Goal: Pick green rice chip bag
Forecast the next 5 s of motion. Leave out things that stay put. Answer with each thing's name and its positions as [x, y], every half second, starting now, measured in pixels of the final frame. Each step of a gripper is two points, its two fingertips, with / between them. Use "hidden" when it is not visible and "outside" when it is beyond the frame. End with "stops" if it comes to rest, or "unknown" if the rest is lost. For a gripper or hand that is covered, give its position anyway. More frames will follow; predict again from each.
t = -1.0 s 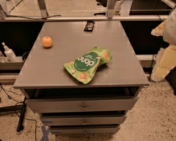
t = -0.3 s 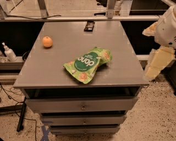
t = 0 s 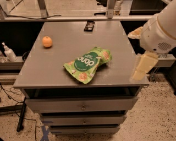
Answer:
green rice chip bag: [88, 64] [88, 64] [88, 64] [88, 64] [88, 64] [88, 64] [88, 64] [88, 65] [88, 68] [75, 61] [60, 51]
robot gripper: [128, 36]/[132, 82] [114, 37]/[118, 82] [109, 35]/[115, 81] [96, 34]/[107, 78] [88, 37]/[103, 77] [86, 44]/[100, 77] [86, 54]/[94, 73] [86, 57]/[91, 70] [87, 59]/[90, 68] [75, 50]/[78, 62] [61, 40]/[63, 52]

